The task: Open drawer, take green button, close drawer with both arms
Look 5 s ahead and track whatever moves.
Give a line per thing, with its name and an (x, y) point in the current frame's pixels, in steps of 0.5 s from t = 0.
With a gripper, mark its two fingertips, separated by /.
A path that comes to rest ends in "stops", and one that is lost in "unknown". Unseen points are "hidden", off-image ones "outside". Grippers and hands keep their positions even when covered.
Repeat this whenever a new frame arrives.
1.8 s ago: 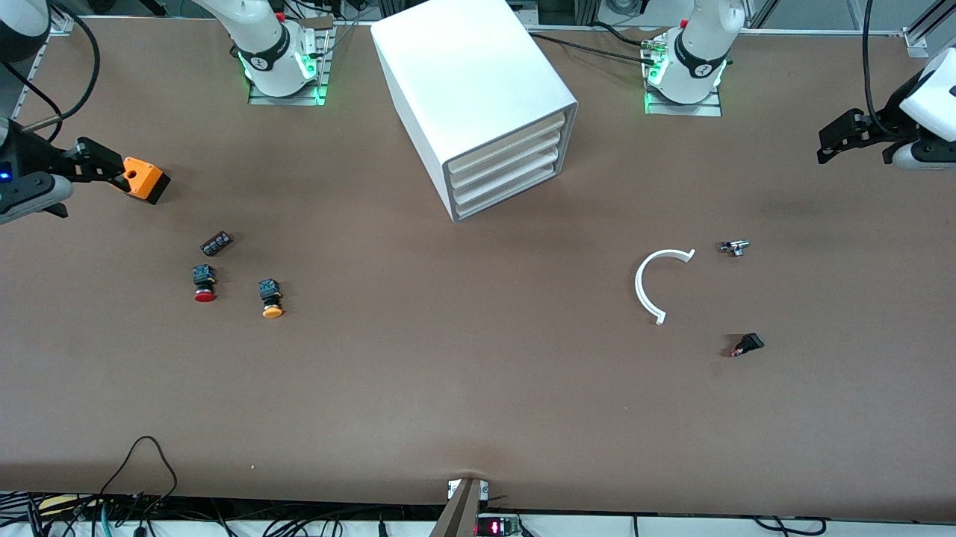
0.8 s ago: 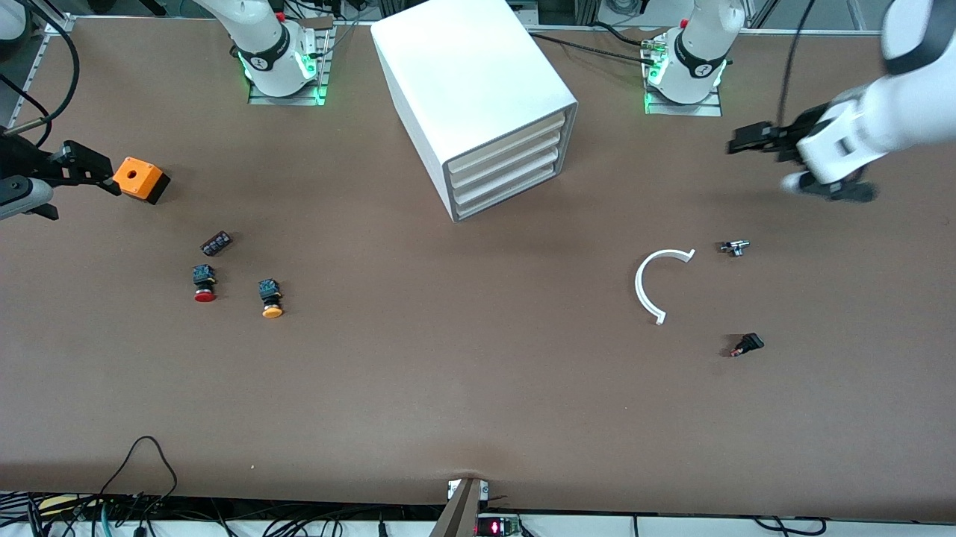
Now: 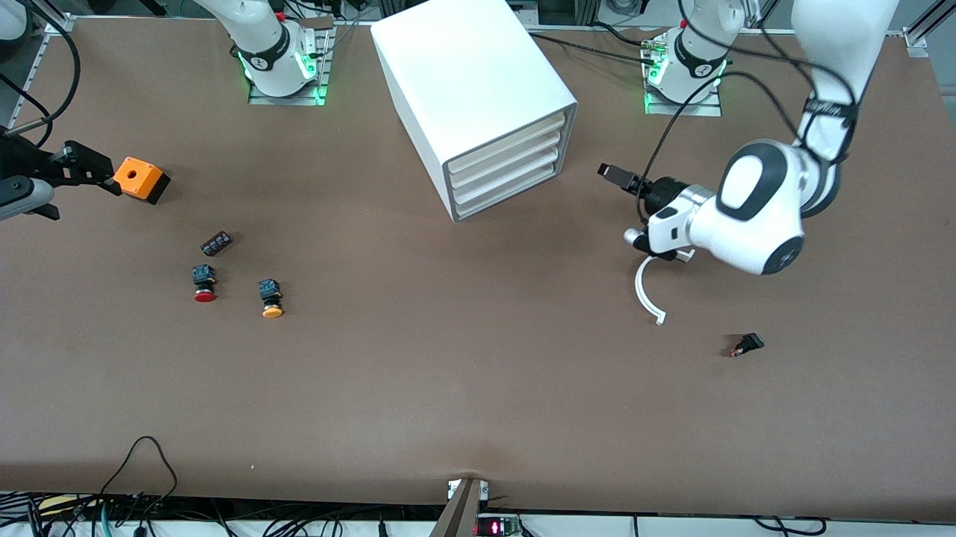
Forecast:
white drawer: (488, 143) (488, 143) (488, 143) (490, 146) (491, 150) (493, 153) (499, 164) (507, 177) (514, 189) stops
green button: hidden hidden hidden hidden hidden (480, 170) (486, 180) (493, 190) (501, 201) stops
robot's left gripper: (600, 169)/(627, 182) (562, 178)/(572, 193) (518, 177)/(525, 194) (497, 166)/(503, 182) (493, 169)/(493, 171) (496, 174)/(496, 176) (502, 184)/(503, 185) (511, 197)/(511, 199) (519, 213)/(521, 216) (565, 223)/(573, 232) (633, 227)/(648, 238)
robot's right gripper: (60, 214)/(117, 192) (61, 214)/(119, 192) (71, 216)/(128, 192) (70, 218)/(127, 194) (68, 218)/(126, 195) (69, 219)/(126, 196) (70, 221)/(127, 198) (75, 241)/(133, 218) (93, 250)/(147, 227) (108, 246)/(159, 222) (215, 244)/(263, 220)

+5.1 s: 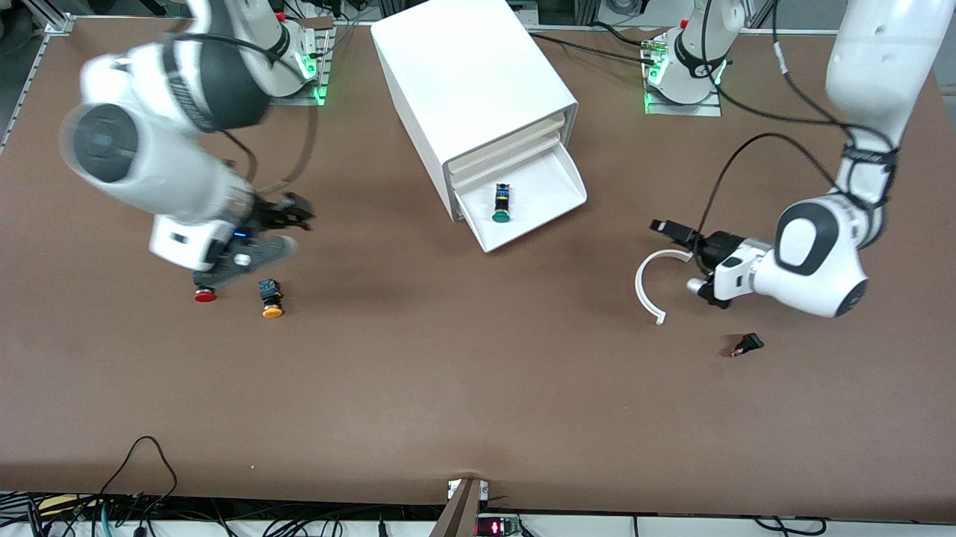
green button: (502, 203) (502, 203) (502, 203) hidden hidden hidden hidden hidden (350, 249) (323, 265) (285, 287)
robot's left gripper: (648, 225)/(668, 238) (708, 220)/(745, 235) (671, 229)/(715, 220) (674, 239)/(717, 225) (667, 237)/(710, 224) (666, 238)/(709, 225) (666, 238)/(709, 225) (666, 239)/(709, 225) (652, 241)/(693, 225) (586, 258)/(624, 238) (559, 265)/(596, 248)
robot's right gripper: (249, 247)/(298, 226) (380, 249)/(428, 242) (462, 225)/(506, 225) (483, 203)/(525, 208) (488, 199)/(526, 204) (488, 199)/(515, 203) (495, 201)/(509, 203) (473, 206)/(489, 208) (369, 226)/(387, 224) (269, 268)/(285, 264) (221, 300)/(235, 295)

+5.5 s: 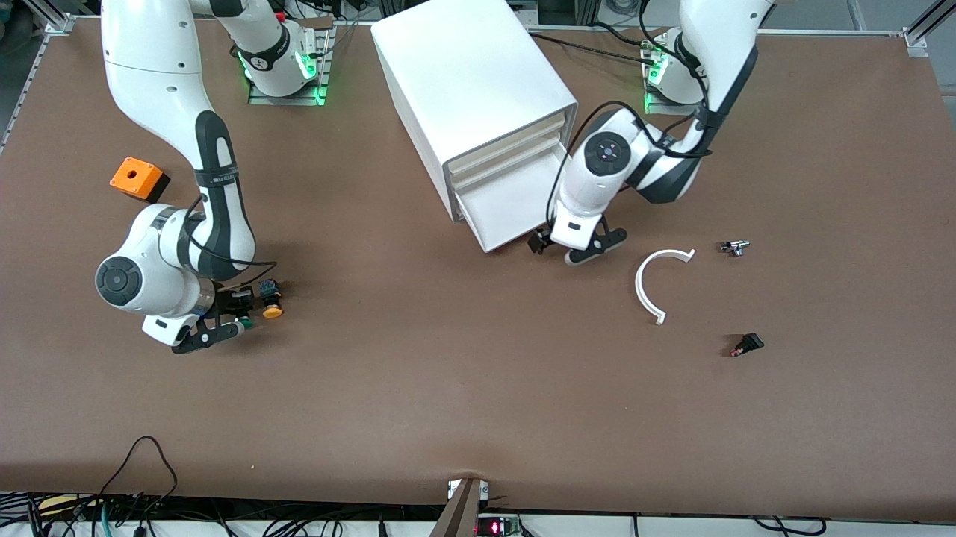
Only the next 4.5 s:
white drawer: (515, 191) (509, 181) (491, 148) stops
robot's left gripper: (538, 249)/(571, 234) (521, 227)/(556, 212) (502, 203)/(536, 189) (495, 194)/(528, 180) (515, 215)/(551, 197) (566, 254)/(608, 241) (655, 262)/(704, 258) (740, 230)/(797, 231) (775, 190)/(834, 188) (801, 172)/(855, 170)
robot's right gripper: (234, 310)/(247, 306) (222, 316)/(251, 307) (187, 311)/(230, 294) (124, 257)/(176, 234) (102, 213)/(159, 188) (78, 201)/(139, 175) (73, 208)/(135, 184) (62, 205)/(126, 185) (70, 209)/(133, 190) (71, 211)/(133, 193)

